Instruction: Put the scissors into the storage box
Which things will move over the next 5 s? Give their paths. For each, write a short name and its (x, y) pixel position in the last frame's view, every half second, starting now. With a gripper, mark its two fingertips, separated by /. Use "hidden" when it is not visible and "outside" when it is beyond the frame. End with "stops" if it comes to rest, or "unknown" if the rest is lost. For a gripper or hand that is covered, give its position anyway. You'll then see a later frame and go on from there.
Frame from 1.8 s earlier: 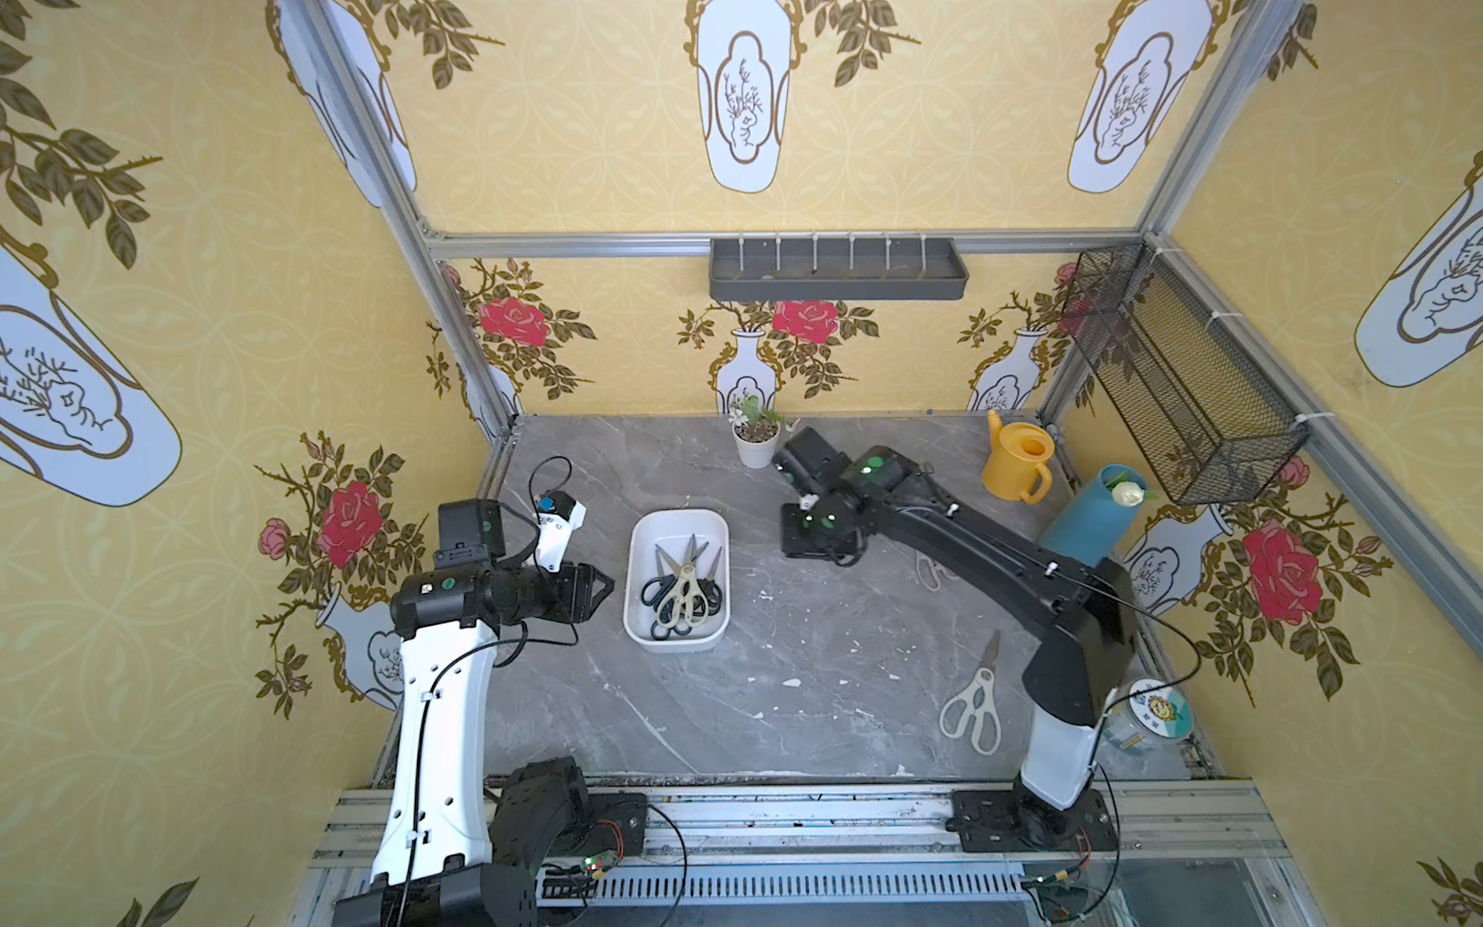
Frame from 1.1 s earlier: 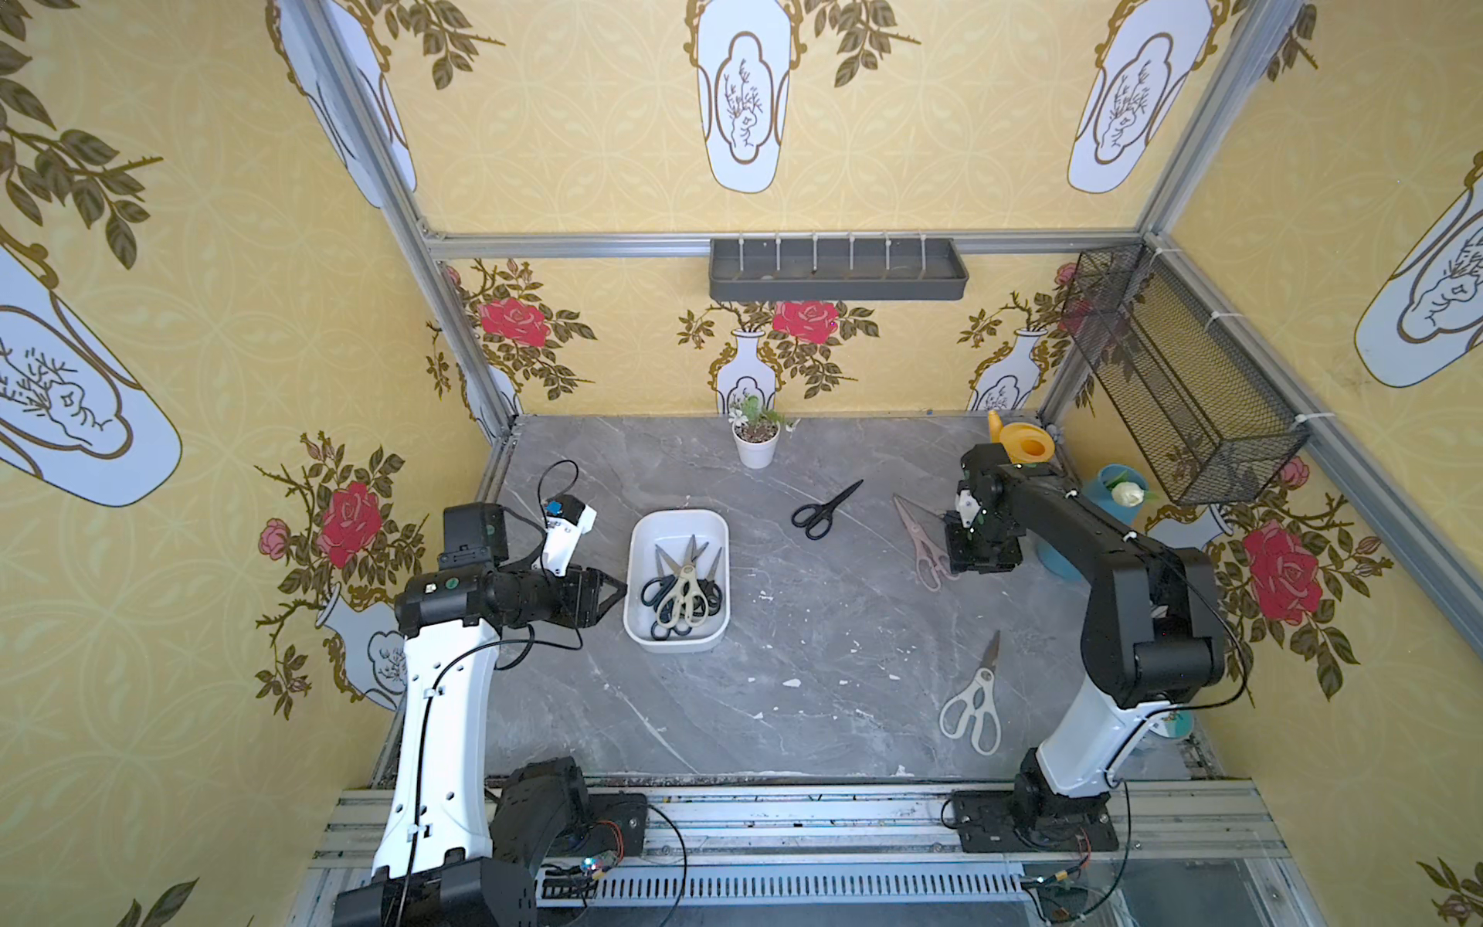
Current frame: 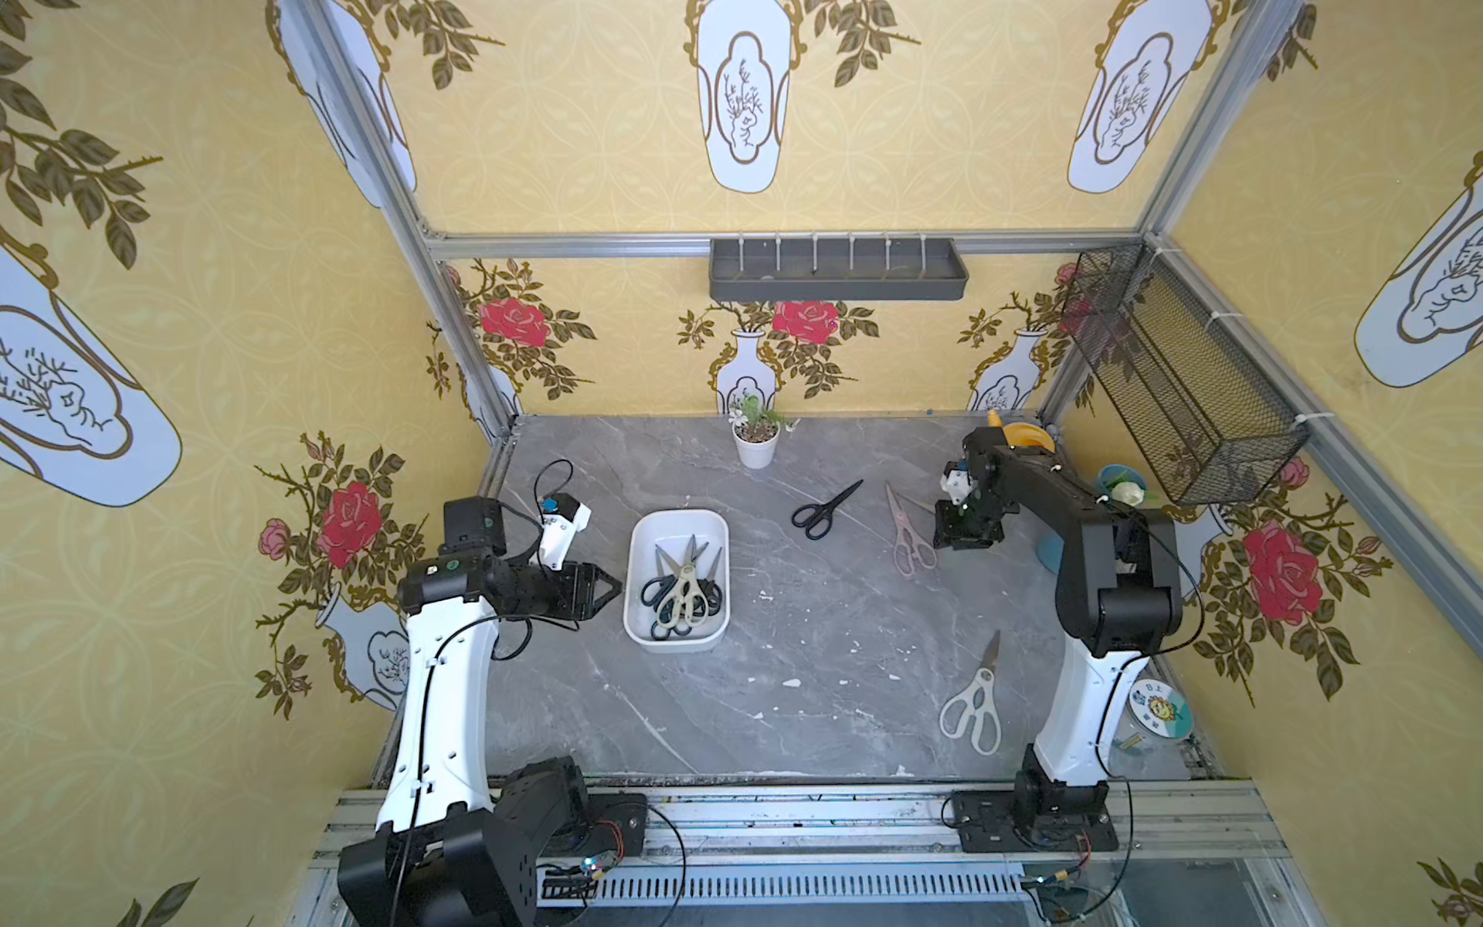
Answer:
white storage box: (677, 577) (677, 577) (677, 577) (677, 577) (677, 577) (687, 579) (701, 578) stops
pink scissors: (908, 533) (905, 532) (902, 531) (878, 523) (783, 514) (703, 569) (694, 588) stops
cream-handled scissors: (684, 586) (684, 586) (684, 586) (684, 586) (684, 586) (694, 586) (708, 585) stops
robot's left gripper: (593, 584)/(619, 587) (593, 584)/(619, 587) (584, 590)/(612, 590) (587, 582)/(607, 573) (602, 580)/(616, 571) (629, 586)/(642, 577) (642, 584)/(656, 576) (630, 568)/(649, 560) (639, 579)/(660, 577) (624, 584)/(647, 584) (609, 588)/(631, 586)
robot's right gripper: (935, 545)/(954, 546) (915, 546)/(929, 547) (919, 546)/(934, 546) (915, 549)/(917, 549) (803, 541)/(805, 541) (696, 587)/(699, 587) (698, 607)/(711, 606) (755, 548)/(777, 550) (936, 639)/(961, 656) (993, 556)/(1016, 568) (984, 531)/(1003, 539)

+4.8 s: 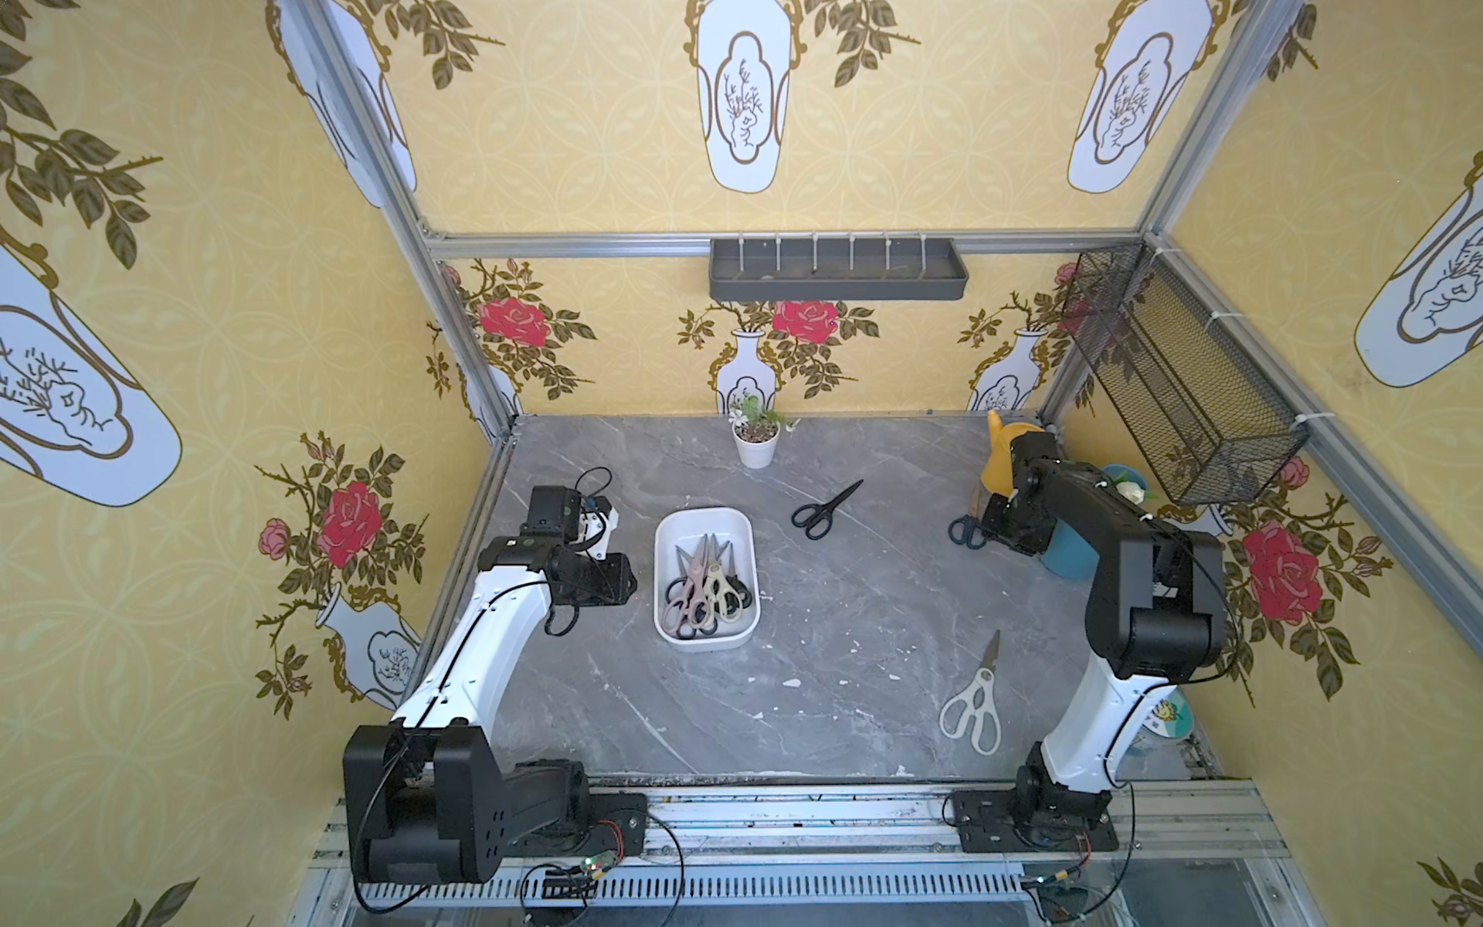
blue-handled scissors: (969, 521) (969, 521) (969, 521) (969, 521) (927, 519) (803, 531) (699, 563) (686, 582) stops
robot's right gripper: (989, 536)/(1011, 546) (981, 539)/(996, 545) (979, 541)/(993, 546) (987, 539)/(988, 539) (963, 543)/(966, 543) (799, 543)/(801, 543) (722, 582)/(725, 582) (713, 590)/(722, 591) (786, 537)/(802, 541) (831, 524)/(846, 528) (819, 525)/(834, 529)

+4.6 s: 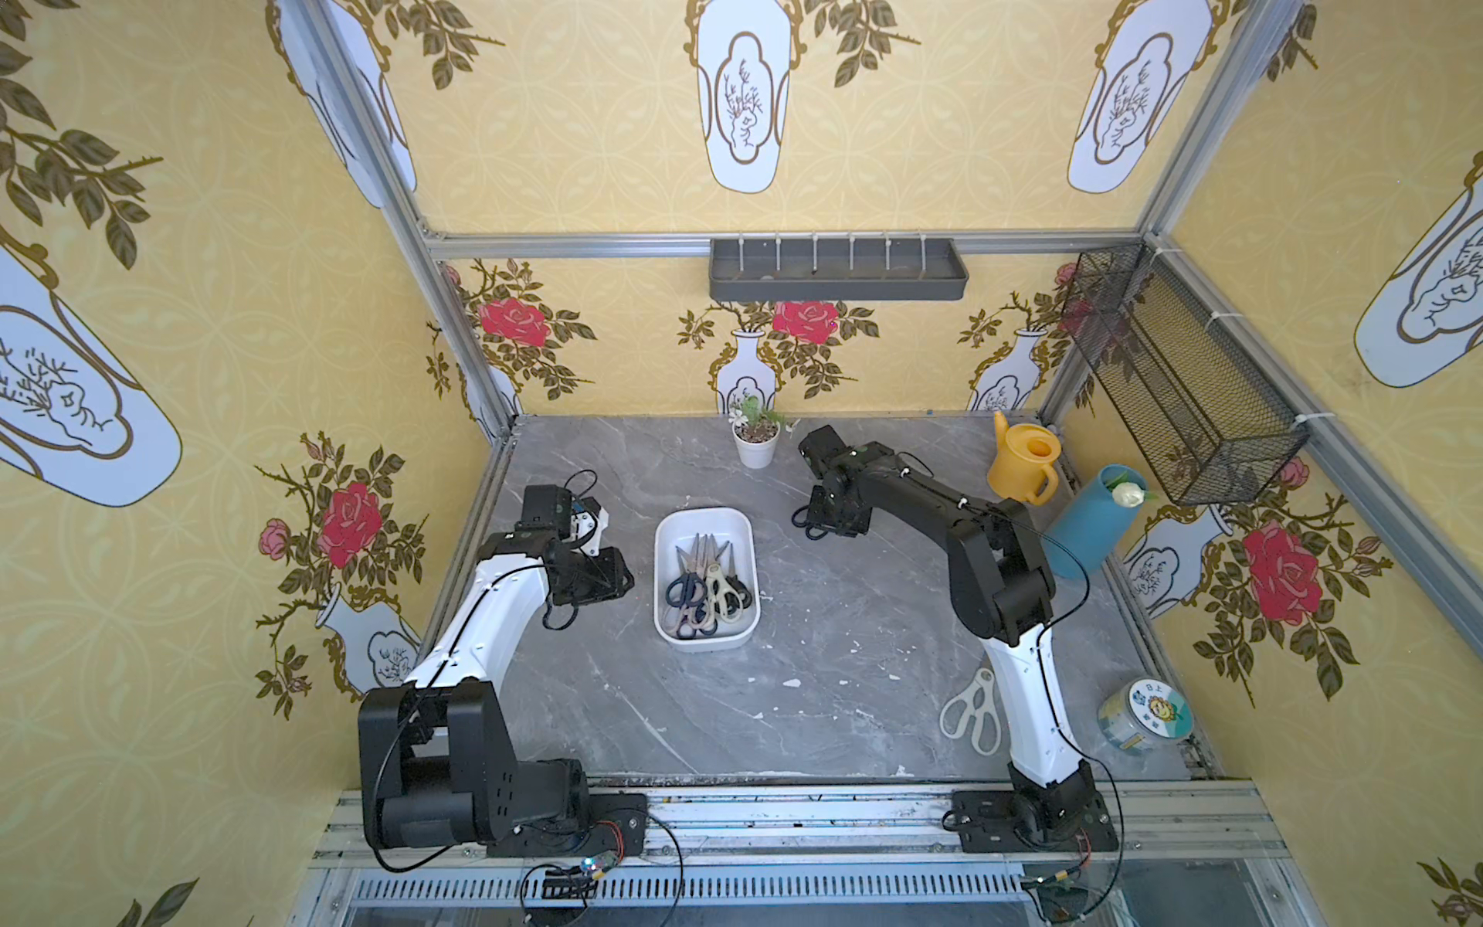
black scissors: (823, 510) (823, 510) (820, 510) (819, 511) (775, 521) (715, 555) (707, 582) stops
robot's right gripper: (826, 524)/(841, 527) (819, 527)/(833, 531) (823, 529)/(831, 530) (833, 527)/(836, 528) (805, 527)/(807, 527) (717, 567)/(719, 566) (721, 593)/(727, 591) (770, 574)/(791, 571) (918, 687)/(941, 697) (937, 700)/(956, 715) (937, 699)/(952, 711)

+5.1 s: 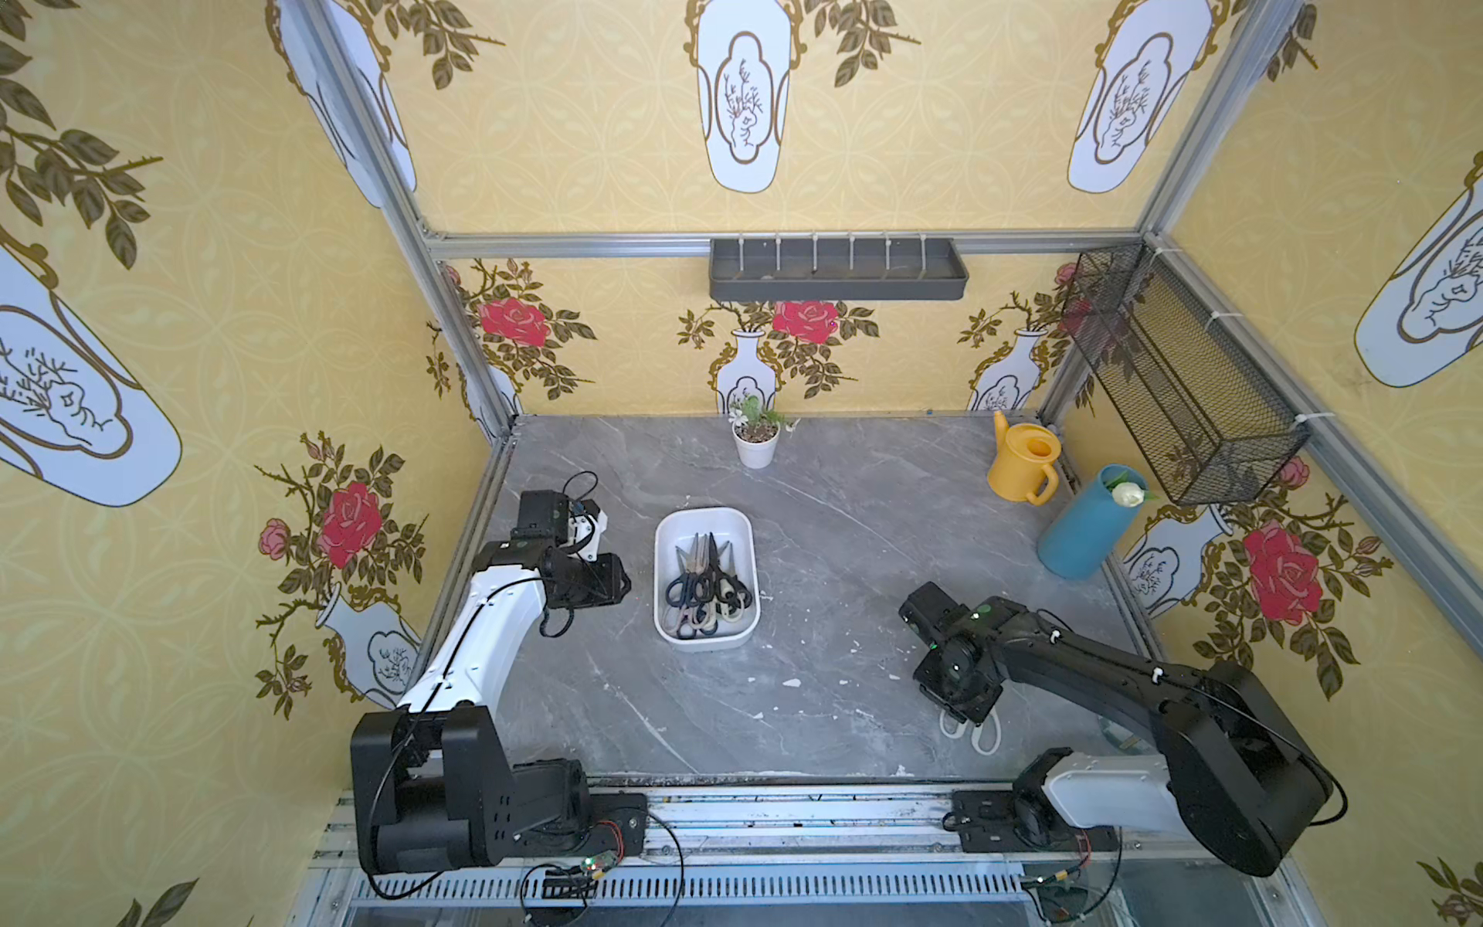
white-handled kitchen scissors: (976, 700) (970, 685) (945, 651) (821, 607) (726, 576) stops
robot's left gripper: (606, 589)/(629, 585) (607, 589)/(629, 586) (607, 588)/(630, 585) (607, 588)/(630, 584) (608, 586)/(630, 583) (610, 585)/(632, 581) (607, 586)/(637, 580) (575, 577)/(631, 566) (554, 587)/(608, 567) (546, 598)/(599, 574) (540, 569)/(593, 553)
robot's right gripper: (938, 700)/(952, 710) (943, 705)/(945, 706) (915, 661)/(918, 663) (793, 597)/(795, 599) (701, 578)/(704, 579) (694, 588)/(698, 590) (699, 543)/(751, 560) (924, 533)/(984, 545) (989, 580)/(1044, 594) (982, 561)/(1034, 570) (983, 561)/(1036, 570)

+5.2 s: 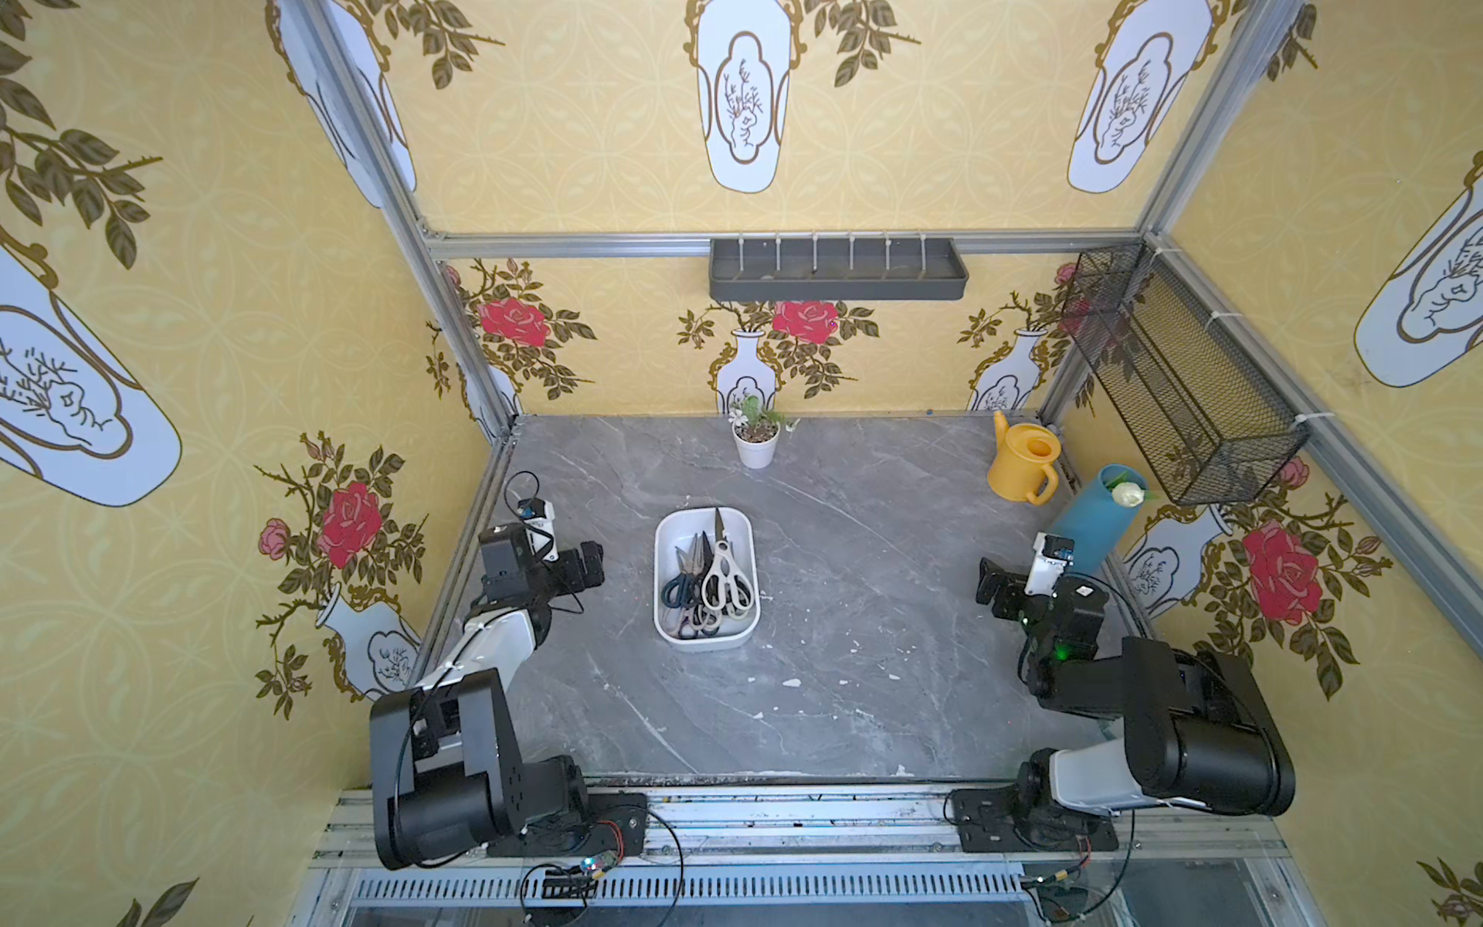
robot's left gripper: (545, 560)/(598, 550) (565, 571)/(621, 574) (552, 558)/(611, 558) stops

